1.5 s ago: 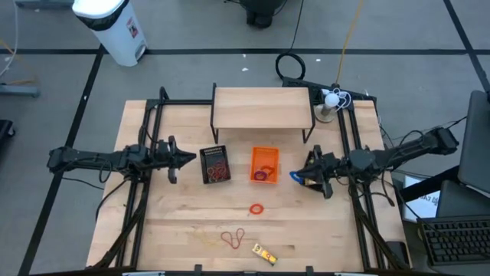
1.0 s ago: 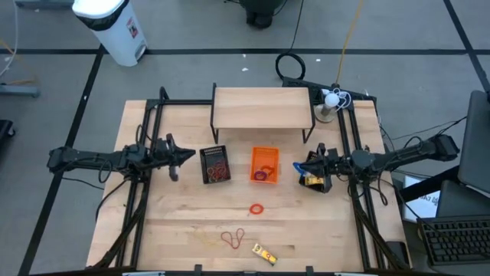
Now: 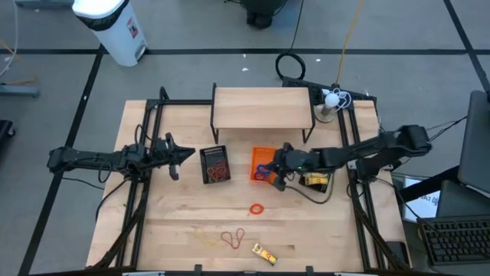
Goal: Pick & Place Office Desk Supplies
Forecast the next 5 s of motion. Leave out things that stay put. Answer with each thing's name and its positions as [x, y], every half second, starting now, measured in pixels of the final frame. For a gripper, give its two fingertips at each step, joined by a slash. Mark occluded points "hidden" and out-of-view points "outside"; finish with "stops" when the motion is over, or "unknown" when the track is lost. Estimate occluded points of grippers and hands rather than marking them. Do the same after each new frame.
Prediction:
robot's right gripper: [264, 165]/[264, 165] [261, 168]/[264, 161] [291, 153]/[291, 149] [312, 159]/[312, 159] [309, 163]/[309, 163] [306, 162]/[306, 162] [279, 205]/[279, 205] [265, 251]/[266, 239] [266, 272]/[268, 257] [266, 266]/[270, 252] [264, 258]/[267, 245]

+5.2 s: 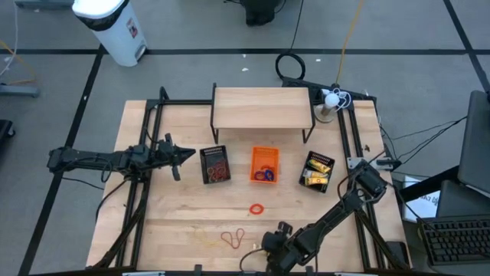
yellow glue tube: [264, 254] [269, 242] [283, 219] [303, 190] [321, 167] [330, 164] [320, 156] [318, 162] [317, 166] [315, 170] [315, 173]
robot's right gripper: [267, 248]/[270, 238] [280, 233]/[281, 226] [265, 233]/[265, 230] [263, 209]/[262, 205] [319, 168]/[318, 164] [327, 169]/[326, 165] [319, 159]/[319, 155] [322, 165]/[323, 162] [320, 175]/[322, 172] [318, 179]/[323, 172] [314, 162]/[318, 154]

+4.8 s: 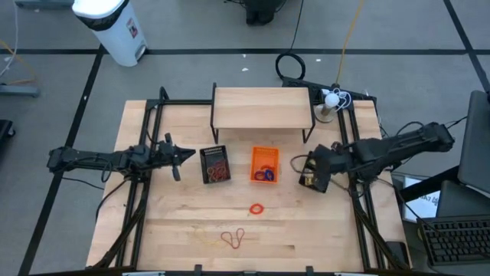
robot's left gripper: [196, 151]/[196, 152] [196, 151]/[196, 152] [196, 151]/[196, 152] [195, 148]/[195, 149] [196, 155]/[196, 155] [198, 174]/[198, 174] [200, 205]/[198, 211] [204, 221]/[199, 232] [206, 229]/[201, 239] [207, 231]/[203, 239] [205, 235]/[205, 235]
robot's right gripper: [313, 173]/[319, 164] [314, 167]/[314, 164] [304, 173]/[304, 173] [303, 166]/[303, 166] stops

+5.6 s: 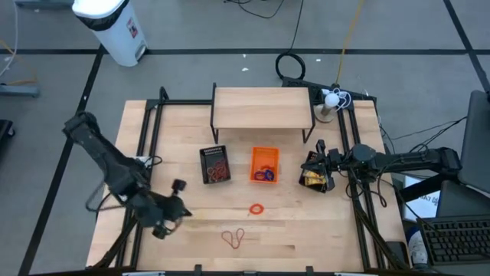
yellow rubber band: [194, 219] [183, 192] [183, 181] [181, 169] [185, 153] [204, 162] [217, 170] stops
robot's left gripper: [192, 215]/[192, 215] [181, 188]/[181, 188] [181, 178]/[181, 178] [179, 168]/[179, 168] [185, 145]/[185, 145] [213, 157]/[213, 157] [212, 168]/[212, 168] [214, 168]/[216, 175] [207, 144]/[208, 151] [196, 147]/[196, 147] [198, 154]/[198, 155]

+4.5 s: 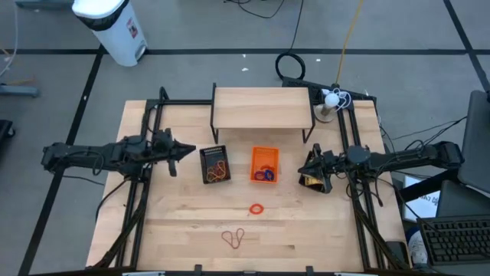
red-orange ring band: [256, 209] [256, 209] [256, 209] [256, 209] [256, 209] [256, 209] [254, 201] [250, 192] [224, 173] [197, 153] [193, 150]
robot's left gripper: [196, 147]/[196, 147] [198, 154]/[198, 155] [199, 157]/[199, 158] [206, 164]/[206, 164] [245, 202]/[246, 205] [250, 207]/[252, 218] [251, 212]/[251, 213] [243, 189]/[243, 189] [199, 155]/[199, 155] [186, 146]/[186, 146] [185, 148]/[185, 148]

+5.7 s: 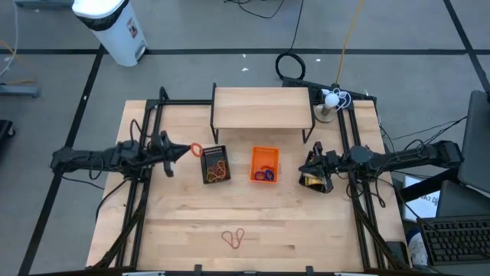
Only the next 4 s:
red-orange ring band: [196, 150] [233, 150] [256, 154] [263, 158] [260, 164] stops
robot's left gripper: [191, 147]/[191, 147] [227, 144]/[227, 144] [258, 159]/[258, 159] [261, 163]/[262, 164] [257, 162]/[257, 170] [216, 144]/[216, 145] [193, 158]/[193, 159] [190, 162]/[190, 163] [191, 164]/[191, 164]

